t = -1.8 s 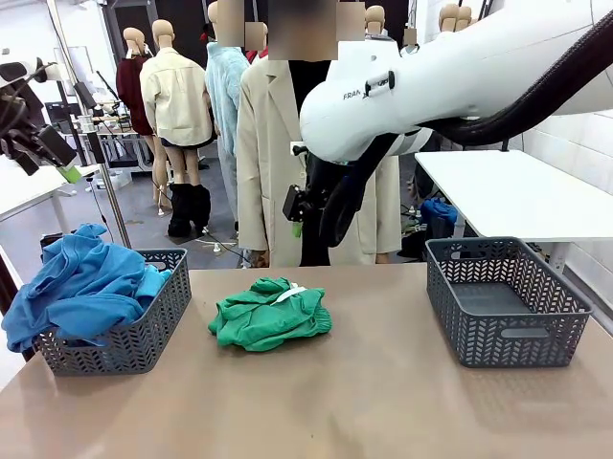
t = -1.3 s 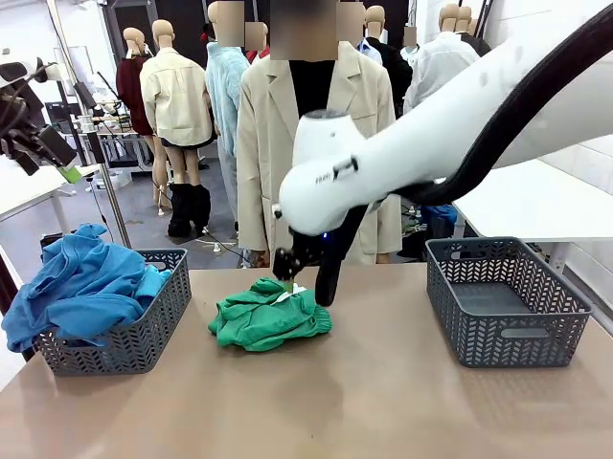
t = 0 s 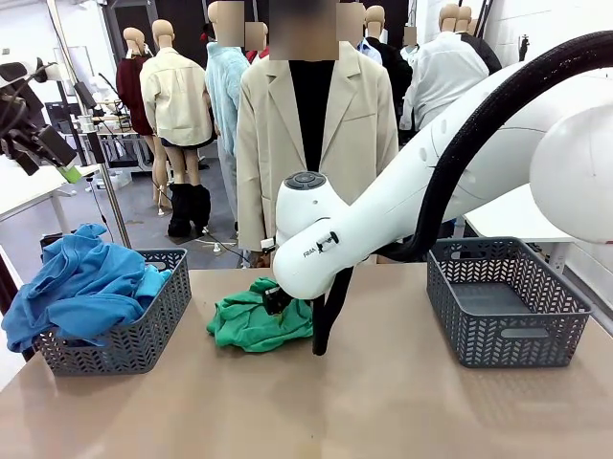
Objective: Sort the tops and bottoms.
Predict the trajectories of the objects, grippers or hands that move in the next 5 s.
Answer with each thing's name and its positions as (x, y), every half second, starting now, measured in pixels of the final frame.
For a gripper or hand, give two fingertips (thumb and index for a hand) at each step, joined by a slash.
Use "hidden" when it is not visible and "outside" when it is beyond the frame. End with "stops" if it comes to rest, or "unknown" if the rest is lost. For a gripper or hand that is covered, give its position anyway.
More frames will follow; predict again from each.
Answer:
green shorts: (268, 317) (269, 315) (270, 304) (273, 277) (276, 250) (280, 223) (284, 214) stops
hand on the left: (266, 273)/(261, 283) (266, 273)/(261, 283) (266, 273)/(261, 283) outside outside outside outside outside (257, 276)/(252, 286) stops
hand on the right: (379, 272)/(383, 282) (379, 272)/(383, 282) (380, 272)/(383, 282) (380, 272)/(384, 282) (382, 271)/(386, 282) (383, 271)/(387, 281) (404, 250)/(411, 258) (439, 215)/(449, 220) (466, 185)/(479, 187) (466, 178)/(481, 177) (466, 177)/(480, 179)
robot's right gripper: (306, 311)/(277, 320) (296, 316)/(286, 319) (296, 300)/(294, 301) (305, 225)/(303, 226) (307, 129)/(305, 130) (304, 123)/(302, 124) stops

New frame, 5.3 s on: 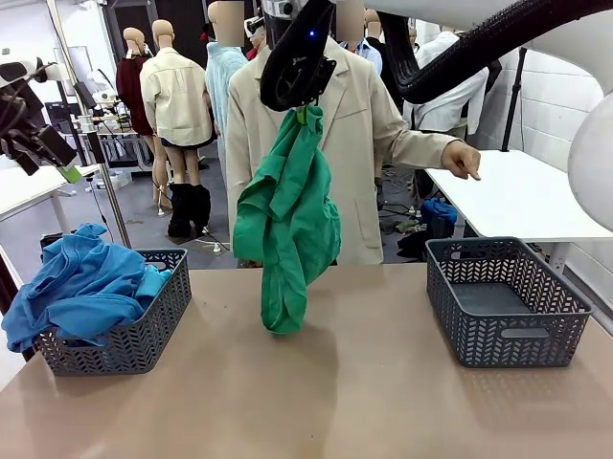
green shorts: (288, 216) (368, 128) (440, 84) (480, 128) (548, 218) (527, 265) (528, 282) (527, 285) (518, 278) (518, 283) (518, 284)
robot's right gripper: (306, 121)/(304, 122) (385, 24)/(382, 25) outside outside (572, 100)/(569, 102) (509, 184)/(506, 185) (487, 271)/(484, 271) (509, 262)/(497, 264) (500, 198)/(463, 205) (490, 183)/(439, 194) (490, 181)/(440, 192)

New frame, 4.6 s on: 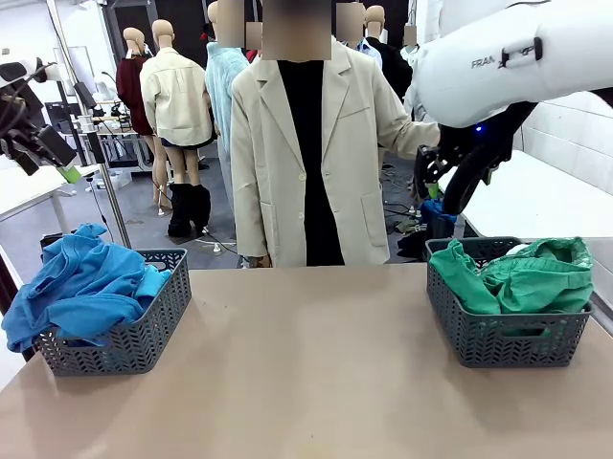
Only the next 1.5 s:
robot's left gripper: (75, 180)/(37, 172) (75, 180)/(37, 172) (78, 181)/(40, 172) (174, 221)/(146, 209)
robot's right gripper: (484, 184)/(435, 196) (491, 180)/(440, 192) (490, 180)/(440, 192) (412, 218)/(368, 217)

